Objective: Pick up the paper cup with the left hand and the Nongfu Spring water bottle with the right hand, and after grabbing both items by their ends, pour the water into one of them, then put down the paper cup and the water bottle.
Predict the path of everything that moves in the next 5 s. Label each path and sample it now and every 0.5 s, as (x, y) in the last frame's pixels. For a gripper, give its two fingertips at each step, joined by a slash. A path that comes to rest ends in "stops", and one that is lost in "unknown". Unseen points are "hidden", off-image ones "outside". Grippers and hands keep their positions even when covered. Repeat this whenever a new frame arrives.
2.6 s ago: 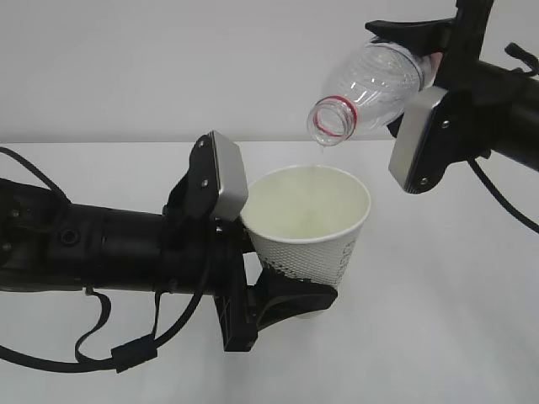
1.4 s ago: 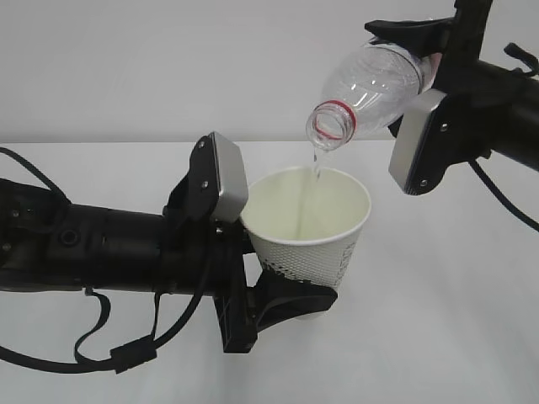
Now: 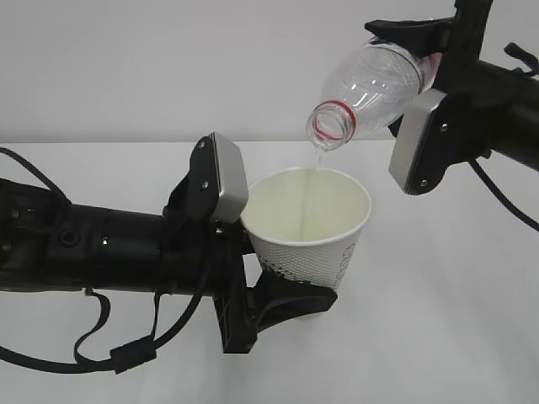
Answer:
clear plastic water bottle: (388, 82) (388, 82) (388, 82) (388, 82) (388, 82) (388, 82) (389, 78) (391, 71) stops
robot's right gripper: (362, 82)/(374, 32) (362, 82)/(374, 31) (362, 81)/(374, 31) (362, 81)/(374, 31) (362, 81)/(374, 31) (362, 81)/(374, 31) (364, 78)/(376, 27) (366, 72)/(379, 21) stops

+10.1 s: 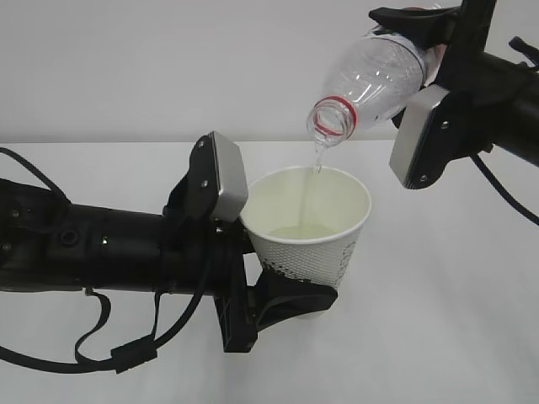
clear plastic water bottle: (390, 72) (391, 72) (391, 72) (392, 68) (393, 63) (395, 57) stops
robot's right gripper: (366, 71)/(378, 20) (366, 70)/(378, 20) (366, 70)/(379, 19) (366, 67)/(379, 16) (370, 62)/(385, 10) (372, 58)/(387, 6) stops

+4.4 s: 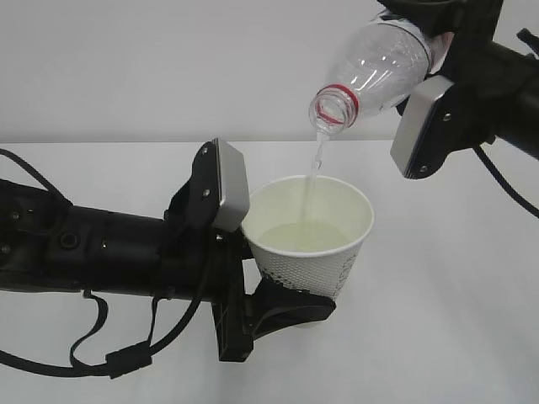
clear plastic water bottle: (394, 58) (394, 58) (394, 58) (394, 58) (394, 58) (398, 52) (403, 44) (408, 36) (416, 27) (423, 23) (432, 23)
robot's right gripper: (373, 56)/(387, 4) (373, 55)/(387, 3) (373, 53)/(387, 1) (373, 53)/(387, 2) (373, 53)/(387, 1) (371, 53)/(388, 1) (369, 54)/(390, 0) (368, 52)/outside (376, 42)/outside (380, 34)/outside (388, 39)/(428, 11)

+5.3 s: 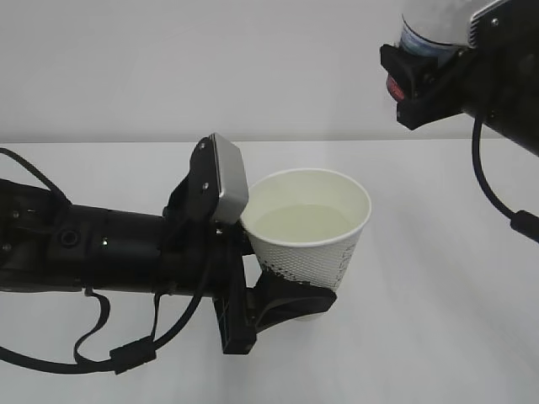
clear plastic water bottle: (435, 35) (443, 57) (450, 83) (456, 104) (470, 121) (474, 133) (466, 145) (461, 155) (461, 148) (461, 152) (463, 157)
robot's right gripper: (389, 58)/(428, 34) (401, 84)/(439, 66) (410, 110)/(448, 101) (413, 131)/(450, 123) (444, 138)/(481, 133) (441, 148)/(477, 144) (434, 160)/(469, 156) (429, 167)/(463, 163) (428, 158)/(463, 153) (425, 157)/(468, 151) (428, 158)/(475, 153)

